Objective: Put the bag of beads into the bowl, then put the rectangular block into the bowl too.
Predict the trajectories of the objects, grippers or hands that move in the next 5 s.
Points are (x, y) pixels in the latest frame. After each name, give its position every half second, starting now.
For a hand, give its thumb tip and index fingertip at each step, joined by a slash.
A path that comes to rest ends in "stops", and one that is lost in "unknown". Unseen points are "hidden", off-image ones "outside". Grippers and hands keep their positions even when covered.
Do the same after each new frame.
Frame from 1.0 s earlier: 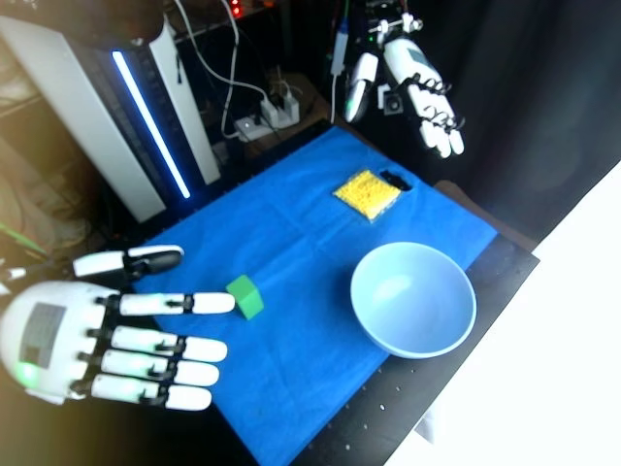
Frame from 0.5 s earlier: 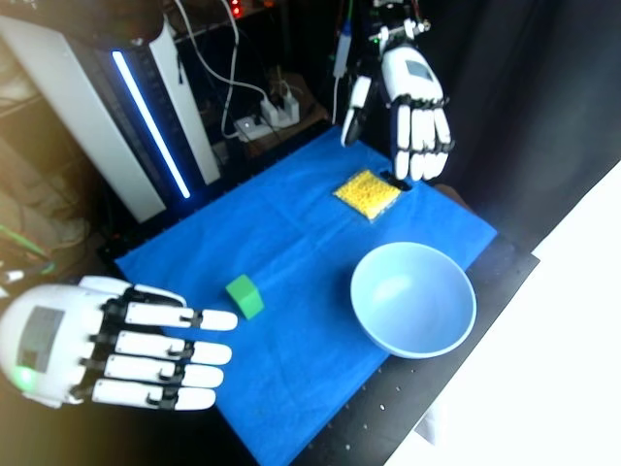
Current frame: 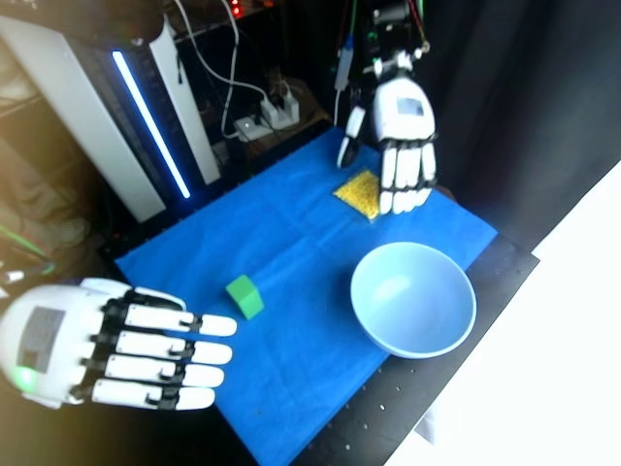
bag of yellow beads: (368, 194) (368, 194) (371, 192) (380, 198) (389, 203) (410, 256) (408, 308) stops
left hand: (183, 307)/(235, 327) (185, 307)/(236, 324) (186, 307)/(238, 323) (187, 306)/(239, 322) (188, 306)/(241, 321) (190, 307)/(243, 324) (188, 306)/(241, 321) (200, 291)/(256, 308) (212, 277)/(270, 294) (222, 265)/(283, 284) (227, 267)/(287, 285)
right hand: (341, 166)/(384, 212) (343, 173)/(378, 218) (359, 178)/(379, 217) (371, 181)/(394, 213) (383, 184)/(408, 209) (394, 250)/(443, 278) (366, 230)/(421, 286) (351, 200)/(410, 244) (336, 170)/(400, 202) (324, 146)/(391, 169) (324, 146)/(390, 167)

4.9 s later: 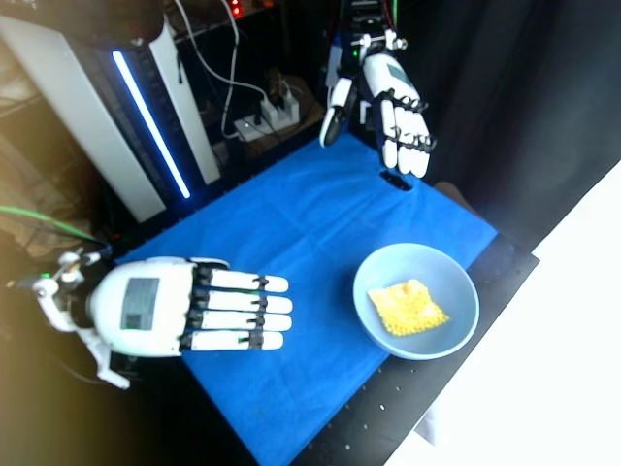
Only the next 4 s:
left hand: (227, 267)/(287, 284) (227, 268)/(286, 286) (231, 272)/(282, 287) (235, 276)/(278, 288) (242, 271)/(279, 277) (304, 250)/(345, 243) (375, 263)/(416, 255) (351, 254)/(400, 245) (275, 220)/(335, 210)
right hand: (324, 146)/(390, 167) (324, 146)/(390, 167) (323, 146)/(389, 168) (322, 146)/(387, 168) (321, 146)/(386, 169) (319, 144)/(385, 169) (320, 147)/(385, 172) (319, 144)/(386, 164) (317, 135)/(387, 147)

